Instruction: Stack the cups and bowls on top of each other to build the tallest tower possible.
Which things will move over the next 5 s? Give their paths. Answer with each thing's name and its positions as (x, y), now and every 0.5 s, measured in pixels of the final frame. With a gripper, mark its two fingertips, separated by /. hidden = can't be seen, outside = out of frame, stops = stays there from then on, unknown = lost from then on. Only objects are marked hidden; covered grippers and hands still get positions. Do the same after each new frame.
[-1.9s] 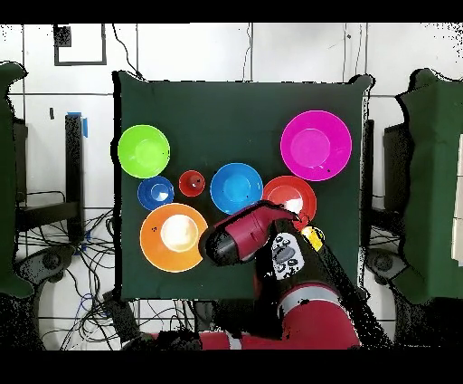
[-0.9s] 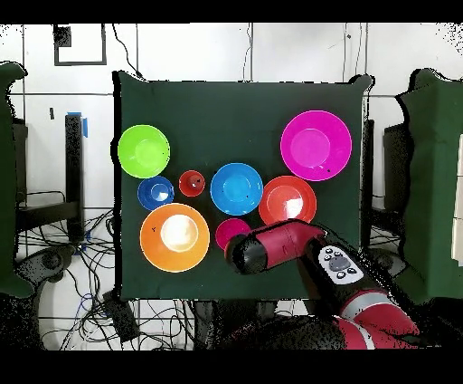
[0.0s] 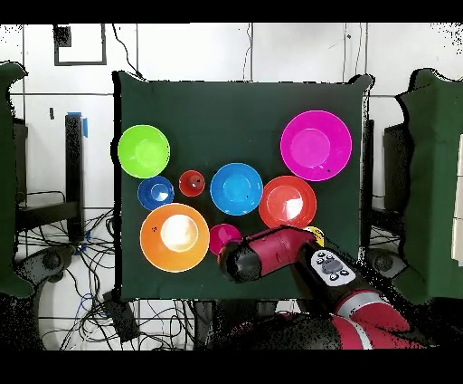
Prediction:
pink cup: (226, 241) (219, 248) (212, 242) hidden hidden hidden hidden hidden hidden hidden hidden
orange bowl: (174, 238) (170, 240) (163, 240) stops
gripper: (231, 249)/(239, 244) (232, 244)/(232, 244) (223, 237)/(223, 237) (227, 249)/(227, 249) (243, 266)/(243, 266) (254, 261)/(254, 261) (252, 249)/(252, 249) (254, 248)/(254, 248) (252, 243)/(252, 243) (240, 231)/(240, 231) (230, 223)/(230, 223)

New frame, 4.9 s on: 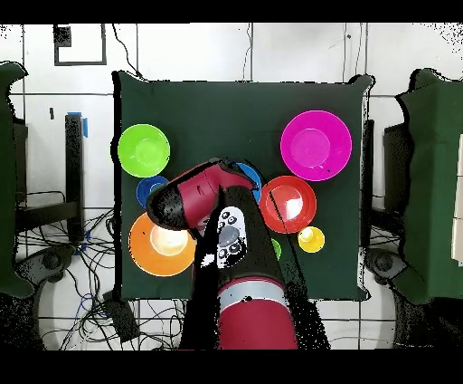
small red cup: (191, 176) hidden hidden hidden hidden hidden hidden hidden hidden hidden (219, 156)
gripper: (232, 225)/(232, 225) (224, 215)/(224, 215) (218, 201)/(218, 201) (209, 187)/(209, 187) (201, 177)/(201, 177) (202, 173)/(202, 173) (207, 167)/(207, 167) (206, 158)/(206, 158) (202, 147)/(202, 147) (202, 143)/(202, 143) (201, 141)/(201, 141)

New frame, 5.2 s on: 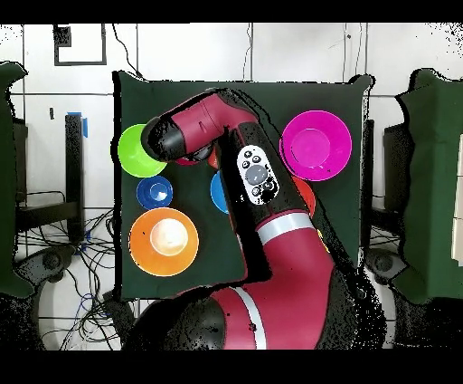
pink cup: (188, 149) (188, 147) (191, 137) (197, 131) (208, 131) (216, 131) hidden hidden hidden hidden hidden
small red cup: (219, 156) (219, 156) (219, 155) (221, 154) (224, 155) (225, 156) (227, 158) (227, 160) (229, 160) (233, 159) (233, 158)
light blue bowl: (237, 189) (237, 189) (237, 189) (237, 189) (237, 189) (236, 190) (235, 194) (234, 199) stops
gripper: (201, 140)/(201, 140) (201, 137)/(201, 137) (204, 127)/(204, 127) (211, 122)/(211, 122) (225, 123)/(225, 123) (233, 125)/(233, 125) (247, 128)/(247, 128) (254, 134)/(254, 134) (266, 141)/(266, 141) (272, 145)/(272, 145) (270, 150)/(270, 150)

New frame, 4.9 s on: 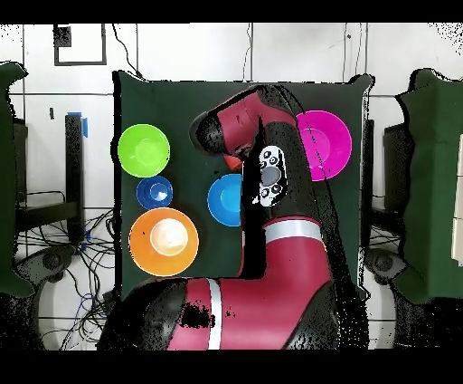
pink cup: hidden (242, 159) (241, 167) (237, 174) (236, 183) (233, 182) (229, 181) (224, 180) stops
small red cup: (234, 158) (228, 159) (219, 160) (215, 159) (216, 159) (220, 154) (223, 152) (222, 151) hidden hidden hidden
light blue bowl: (234, 200) (234, 200) (231, 208) (228, 216) (226, 222) stops
gripper: (271, 148)/(271, 148) (266, 157)/(266, 157) (258, 166)/(258, 166) (254, 174)/(254, 174) (250, 184)/(250, 183) (242, 191)/(251, 181) (237, 192)/(246, 182) (222, 189)/(231, 179) (211, 169)/(220, 158) (208, 156)/(217, 144) (201, 150)/(212, 137)

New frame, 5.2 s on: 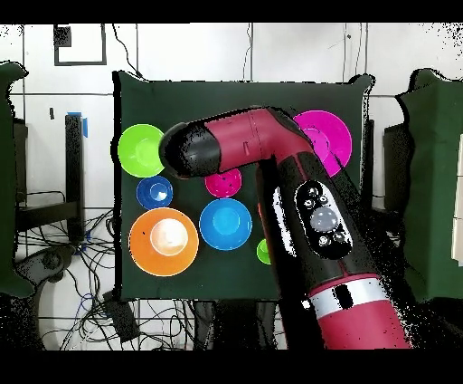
gripper: (199, 149)/(210, 137) (197, 151)/(207, 138) (207, 161)/(217, 148) (220, 168)/(231, 155) (243, 159)/(255, 147) (258, 136)/(272, 124) (259, 127)/(272, 114) (254, 135)/(266, 123) (257, 146)/(268, 134) (264, 149)/(275, 137) (272, 147)/(284, 136)

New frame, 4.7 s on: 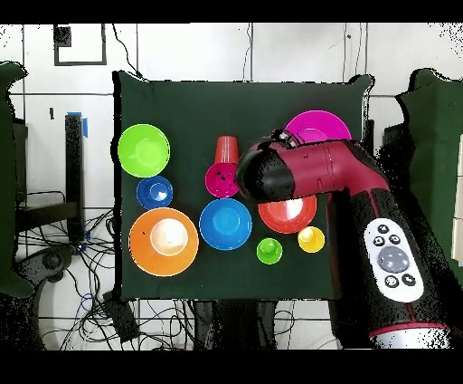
gripper: (267, 148)/(279, 137) (276, 146)/(288, 135) (285, 146)/(297, 137) (282, 151)/(294, 142) (274, 152)/(286, 143) (267, 155)/(278, 146) (264, 154)/(275, 145) (266, 153)/(277, 144) (277, 152)/(289, 143) (283, 160)/(295, 151) (280, 170)/(291, 162)

